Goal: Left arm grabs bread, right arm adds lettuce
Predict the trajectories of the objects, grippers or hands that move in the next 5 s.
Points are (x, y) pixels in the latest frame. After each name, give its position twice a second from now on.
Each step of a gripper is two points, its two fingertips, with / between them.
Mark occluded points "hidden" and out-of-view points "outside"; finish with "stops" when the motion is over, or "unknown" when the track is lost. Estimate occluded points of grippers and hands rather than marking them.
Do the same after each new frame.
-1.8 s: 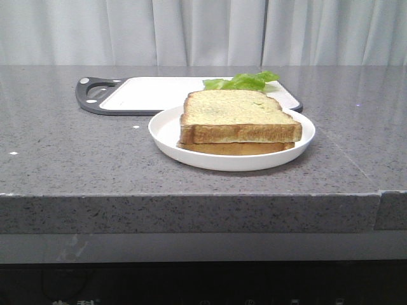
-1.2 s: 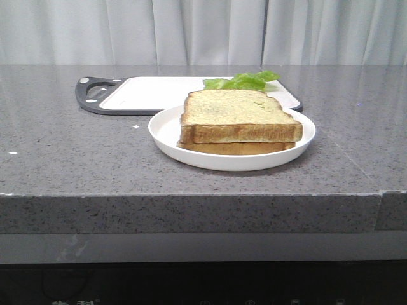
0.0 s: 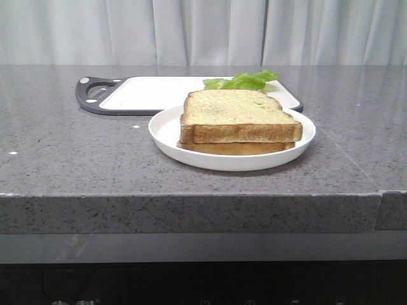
toasted bread slice: (238, 116) (238, 116) (238, 116) (238, 116) (238, 116) (237, 116) (237, 116) (234, 114) (219, 76) (150, 18) (35, 24)
robot's left gripper: outside outside (12, 6)/outside (154, 77)/(193, 55) (182, 118)/(216, 100) (191, 113)/(206, 105) (191, 117)/(206, 110) (198, 115)/(201, 113) (193, 54)/(196, 52) outside outside

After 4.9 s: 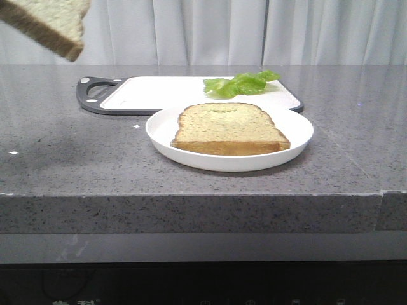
toasted bread slice: (43, 19) (20, 20) (17, 21) (17, 21) (17, 22) (17, 22) (17, 22) (15, 23) (18, 20) (161, 5) (226, 57)
green lettuce leaf: (241, 85) (241, 85) (241, 85) (241, 81) (247, 48) (238, 50) (225, 64) (230, 81) (241, 102) (243, 107) (242, 111)
robot's left gripper: outside outside outside outside outside outside outside outside outside outside (188, 21)/(190, 19)
robot's right gripper: outside (339, 30)/(375, 48) (267, 56)/(291, 75) (250, 80)/(262, 89) (253, 48)/(254, 49) outside (245, 29)/(246, 32) (243, 70)/(244, 72) (253, 86)/(273, 112) (311, 42)/(342, 61) outside

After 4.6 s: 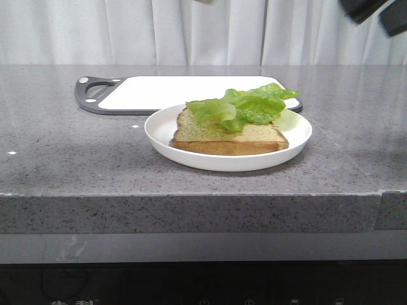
toasted bread slice: (203, 1) (233, 75) (240, 91) (236, 94) (233, 97) stops
green lettuce leaf: (243, 107) (242, 112) (240, 116) stops
robot's left gripper: outside (194, 51)/(195, 49) (198, 89)/(201, 82) (161, 89)/(179, 61) outside/(27, 27) outside stops
robot's right gripper: (339, 14)/(373, 33) outside (377, 4)/outside outside outside stops

